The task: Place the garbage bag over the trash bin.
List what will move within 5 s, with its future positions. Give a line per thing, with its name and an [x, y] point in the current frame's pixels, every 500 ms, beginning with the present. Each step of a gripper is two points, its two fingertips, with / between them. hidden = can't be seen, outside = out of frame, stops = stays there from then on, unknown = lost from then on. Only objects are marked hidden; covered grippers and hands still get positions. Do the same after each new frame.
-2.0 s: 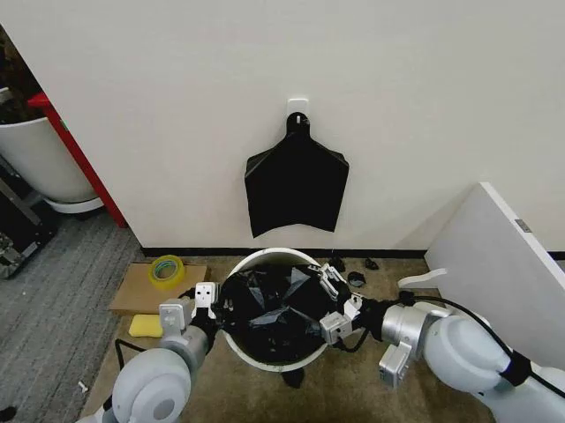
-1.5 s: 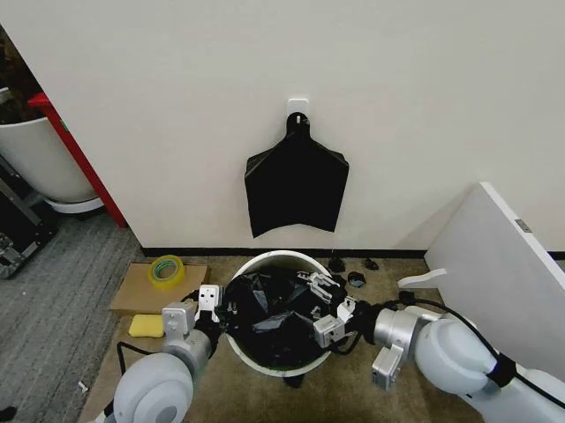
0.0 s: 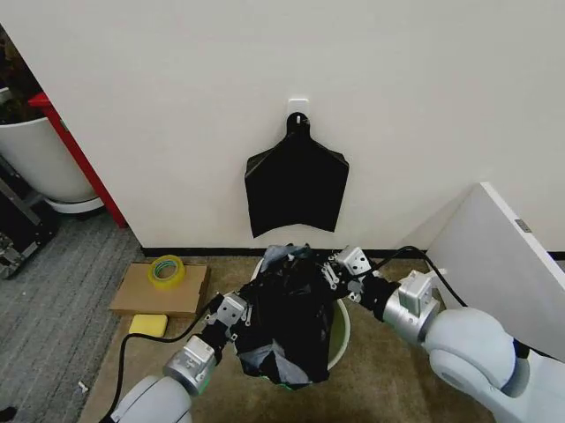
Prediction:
white trash bin: [296, 312] [289, 307] [282, 302] [280, 300] [279, 300] [282, 302] [283, 296] [283, 291] stops
black garbage bag: [285, 317] [284, 305] [282, 293] [276, 288] [273, 287] [275, 289] [277, 288] [280, 286] [281, 286] [280, 283] [281, 279]
robot's left gripper: [253, 282]/[253, 282] [261, 279]/[261, 279] [241, 268]/[241, 268] [238, 268]/[239, 268] [236, 275]/[236, 275] [238, 285]/[238, 285] [240, 276]/[240, 276] [236, 271]/[236, 271] [239, 272]/[239, 272] [237, 270]/[237, 270] [233, 268]/[233, 268]
robot's right gripper: [305, 252]/[305, 252] [333, 251]/[333, 251] [335, 257]/[335, 258] [343, 238]/[333, 244] [383, 223]/[354, 233] [391, 256]/[354, 261] [366, 279]/[331, 282] [351, 268]/[322, 263] [323, 285]/[302, 284] [314, 285]/[311, 285] [323, 280]/[323, 280]

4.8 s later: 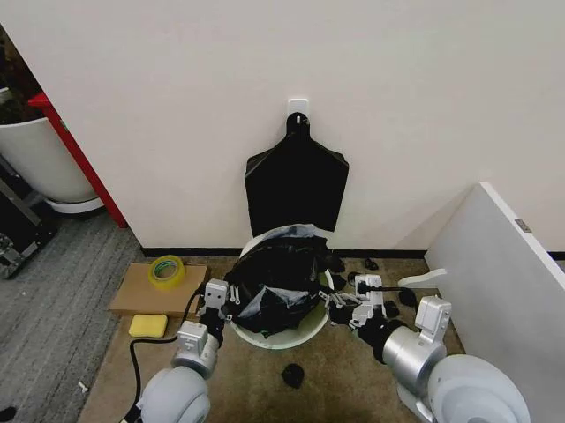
white trash bin: [282, 288] [282, 286] [283, 284] [283, 283] [280, 282] [280, 284] [286, 292] [288, 295] [289, 296] [289, 292] [290, 279]
black garbage bag: [280, 279] [283, 278] [286, 277] [286, 277] [285, 278] [286, 282] [292, 292] [293, 295] [292, 296] [291, 293] [291, 283]
robot's right gripper: [315, 284]/[315, 284] [351, 270]/[351, 270] [353, 293]/[353, 293] [338, 309]/[338, 309] [367, 300]/[356, 298] [390, 285]/[370, 281] [338, 289]/[310, 316] [319, 314]/[299, 336] [307, 321]/[300, 329] [299, 323]/[299, 323] [293, 345]/[293, 346]

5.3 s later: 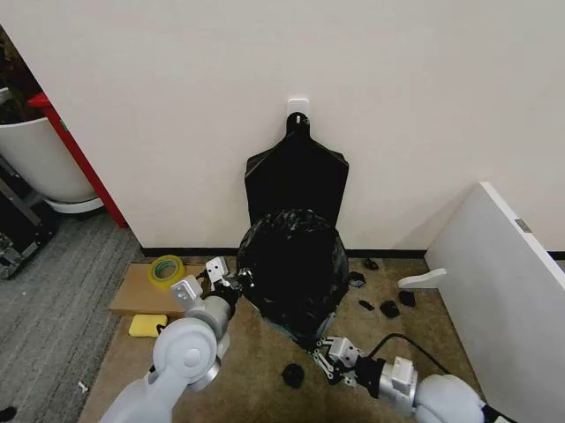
white trash bin: [292, 271] [294, 276] [295, 282] [286, 274] [286, 272] [316, 292] [343, 309] [364, 323] [360, 327] stops
black garbage bag: [293, 274] [294, 277] [295, 283] [286, 274] [286, 272] [316, 292] [343, 309] [364, 323] [360, 327] stops
robot's left gripper: [245, 263]/[245, 263] [256, 285]/[256, 285] [254, 286]/[255, 286] [243, 277]/[243, 277] [237, 267]/[237, 267] [275, 280]/[275, 280] [319, 290]/[319, 290] [316, 292]/[316, 292] [312, 295]/[312, 295] stops
robot's right gripper: [296, 344]/[296, 345] [311, 326]/[311, 327] [306, 336]/[301, 346] [317, 333]/[303, 367] [349, 320]/[327, 337] [336, 315]/[331, 318] [349, 304]/[349, 304] [348, 311]/[348, 311] [336, 302]/[336, 302] stops

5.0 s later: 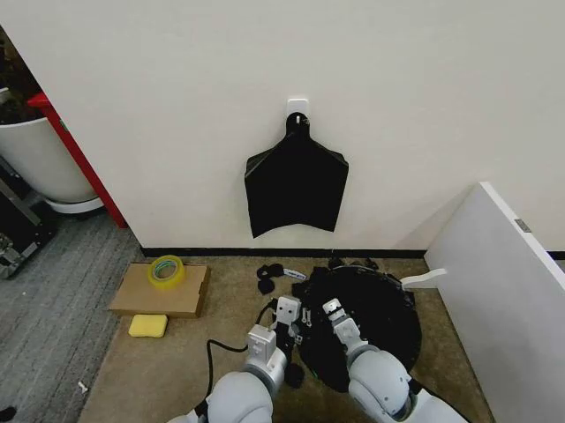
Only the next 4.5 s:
white trash bin: [359, 329] [353, 332] [348, 333] [306, 301] [293, 300] [291, 308] [293, 310] [300, 309] stops
black garbage bag: [359, 329] [353, 332] [348, 333] [306, 301] [293, 300] [291, 308] [294, 310] [301, 308] stops
robot's left gripper: [309, 295]/[309, 295] [304, 298]/[304, 298] [303, 301]/[303, 301] [269, 283]/[269, 283] [253, 311]/[253, 311] [250, 314]/[250, 314] [247, 293]/[262, 288] [238, 283]/[268, 277] [178, 277]/[221, 279] [166, 299]/[214, 299]
robot's right gripper: [332, 303]/[332, 303] [332, 304]/[332, 304] [329, 308]/[329, 308] [316, 301]/[312, 304] [353, 248]/[327, 255] [370, 248]/[333, 256] [370, 257]/[333, 265] [376, 249]/[338, 256] [412, 261]/[369, 264] [409, 285]/[365, 290]

